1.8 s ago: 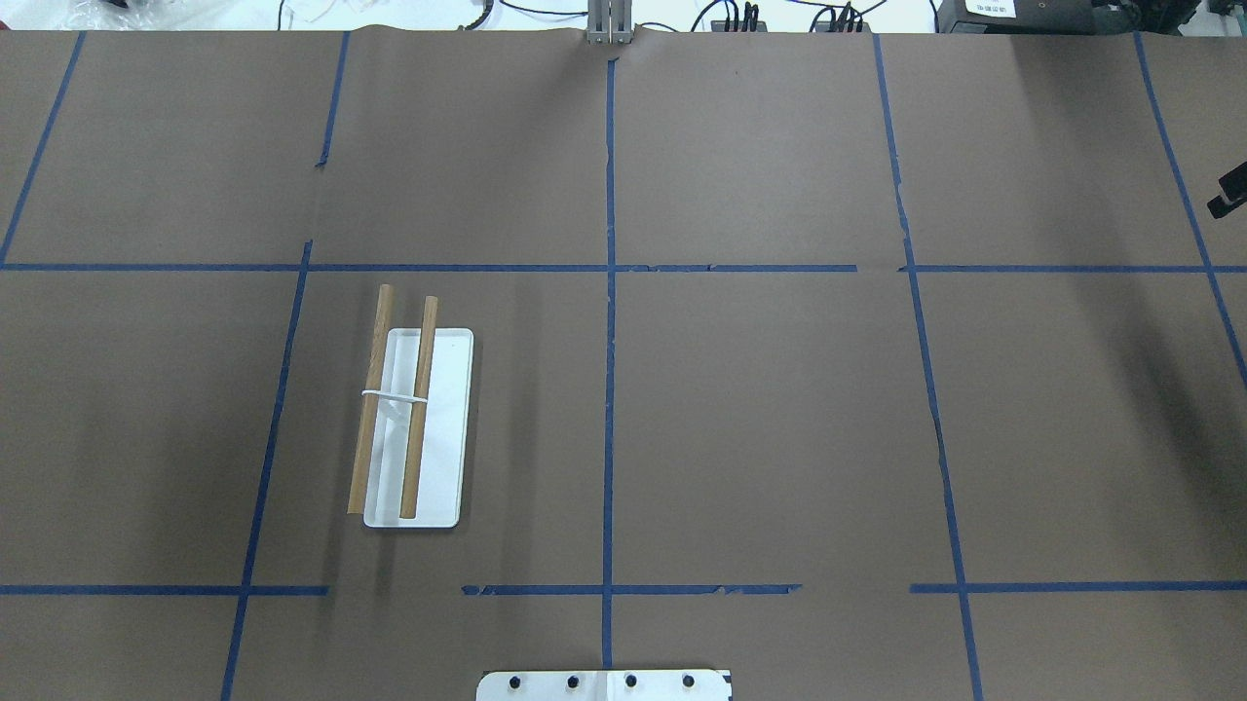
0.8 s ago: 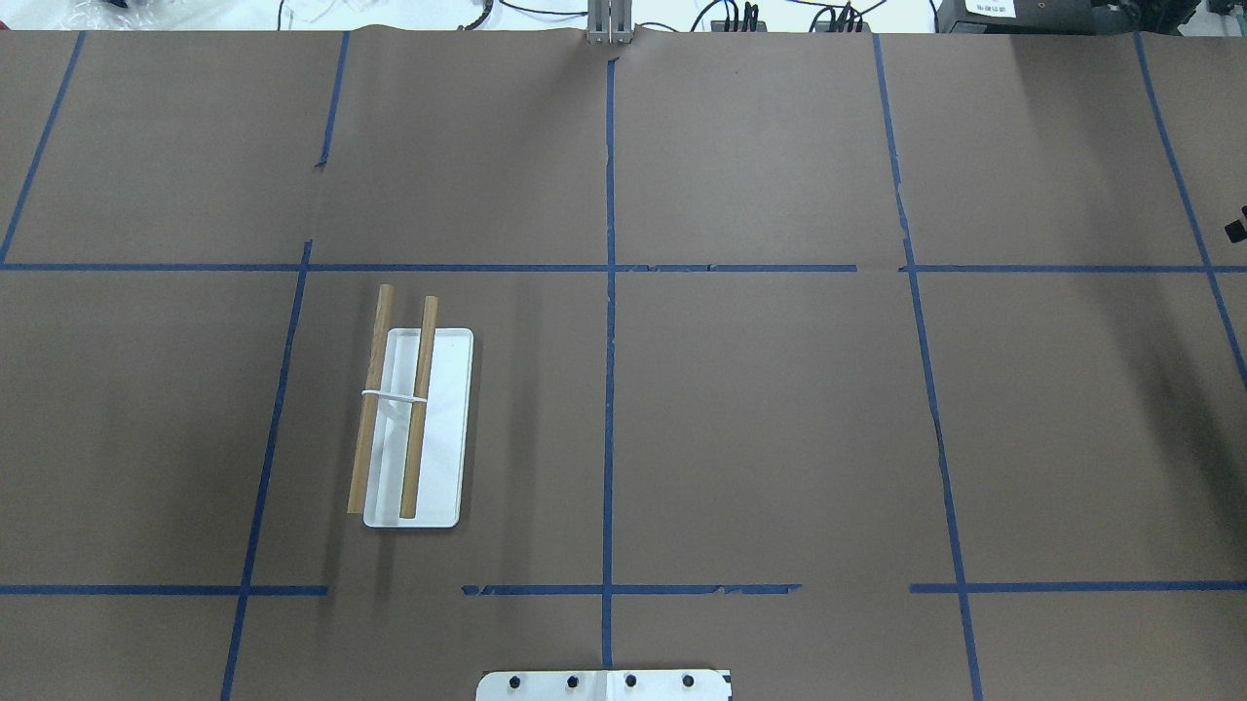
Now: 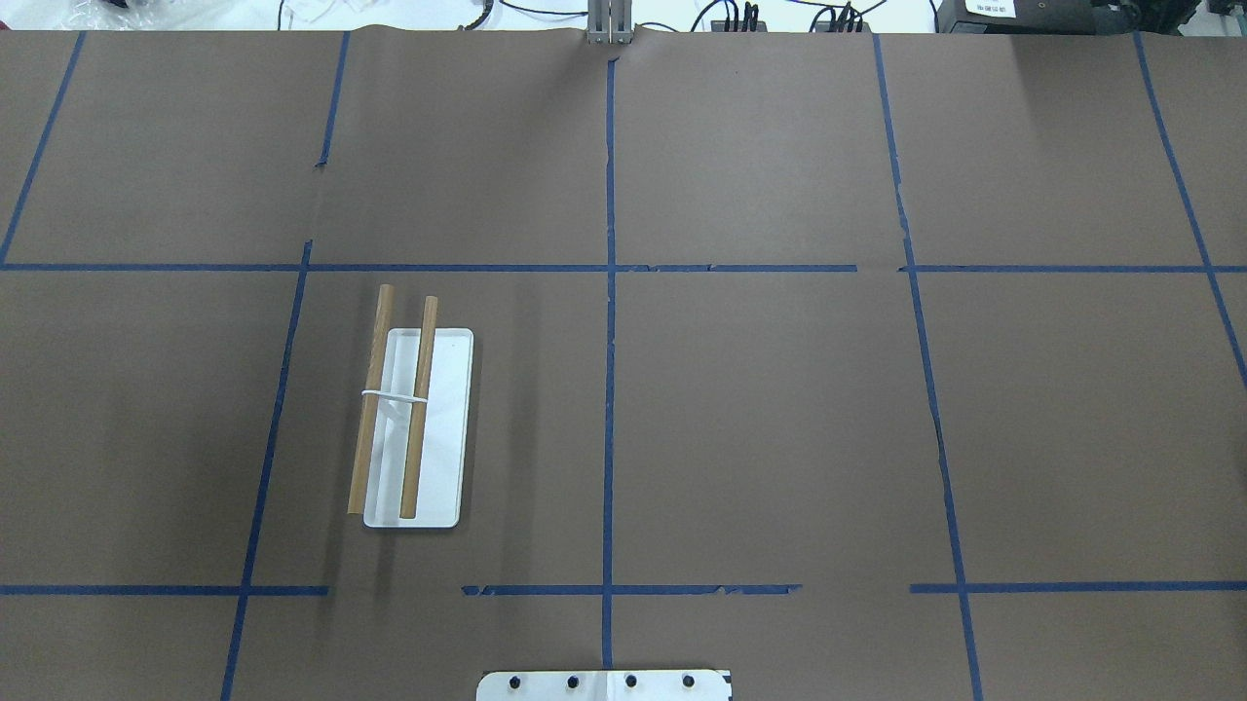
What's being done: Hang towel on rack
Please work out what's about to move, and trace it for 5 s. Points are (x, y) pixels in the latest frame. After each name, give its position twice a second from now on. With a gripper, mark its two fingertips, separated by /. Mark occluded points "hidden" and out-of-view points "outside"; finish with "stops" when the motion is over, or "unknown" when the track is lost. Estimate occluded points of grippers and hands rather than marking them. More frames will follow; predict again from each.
purple towel: hidden hidden hidden (1196, 372) (873, 310) (681, 321) (507, 331) (488, 315) (476, 296) (471, 281) (478, 278)
robot's left gripper: outside outside outside outside outside (146, 151)/(207, 117) (309, 235)/(366, 177) (351, 260)/(403, 190) (369, 273)/(415, 203) (376, 271)/(416, 209) (400, 251)/(410, 236)
robot's right gripper: outside outside outside outside (903, 256)/(905, 257) (600, 275)/(603, 276) (496, 262)/(498, 263) (474, 237)/(477, 238) (465, 222)/(467, 224) (462, 203)/(464, 205) (460, 199)/(463, 202)

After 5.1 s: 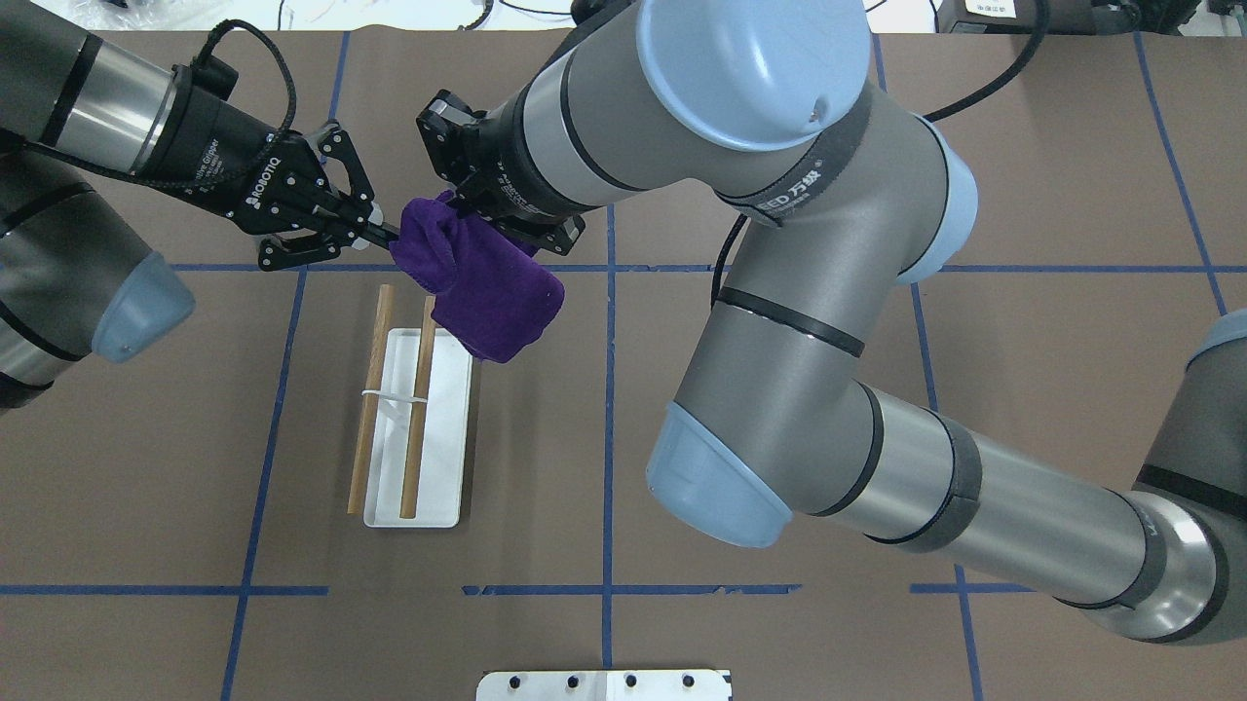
purple towel: (479, 278) (479, 280) (433, 339) (434, 353) (409, 365) (411, 379) stops
robot's left gripper: (402, 249)/(408, 238) (404, 242)/(405, 241) (400, 246)/(401, 245) (377, 267)/(378, 266) (242, 334)/(242, 333) (210, 344)/(213, 340) (144, 342)/(169, 295) (65, 277)/(94, 232) outside outside outside
robot's right gripper: (460, 201)/(463, 203) (460, 205)/(463, 207) (480, 202)/(536, 251) (588, 235)/(667, 296) (643, 232)/(720, 282) (674, 212)/(749, 260) (729, 197)/(803, 241) (852, 210)/(929, 237) (1042, 194)/(1119, 201) (1215, 188)/outside outside

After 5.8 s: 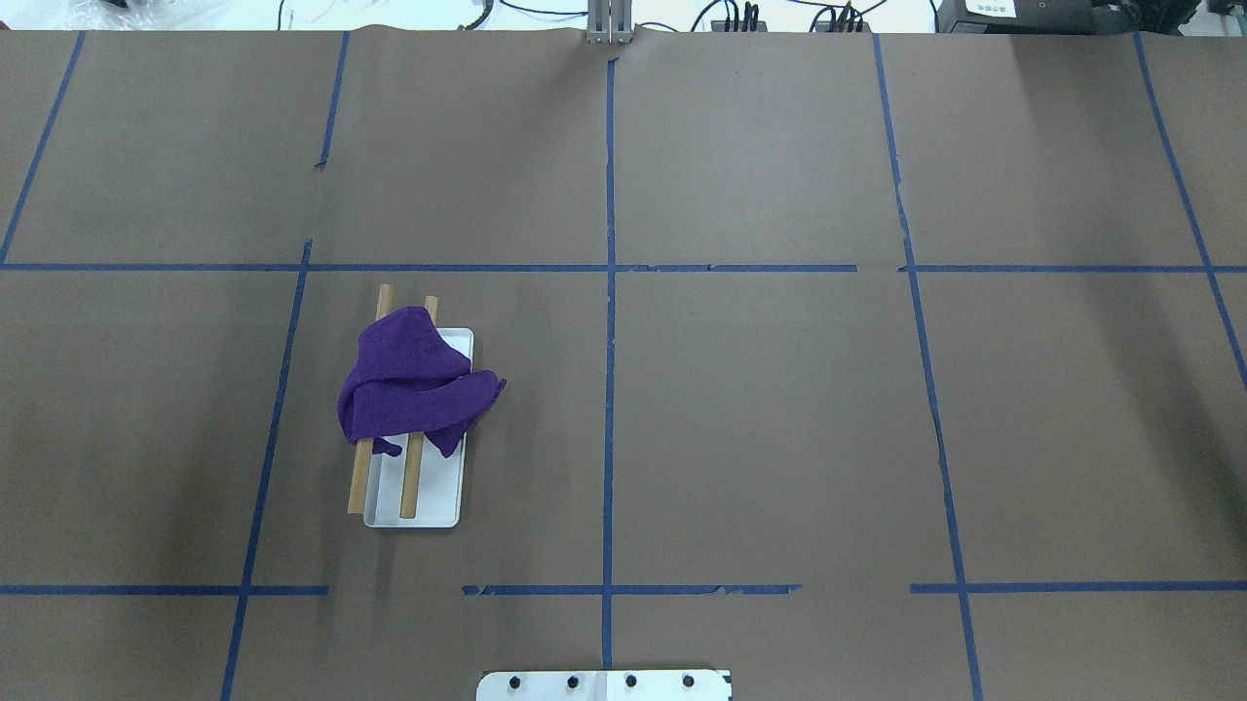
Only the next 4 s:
robot's right gripper: outside outside outside (1238, 256)/outside (1198, 237)/outside (1191, 235)/outside (1192, 233)/outside (1190, 230)/outside (1184, 224)/outside

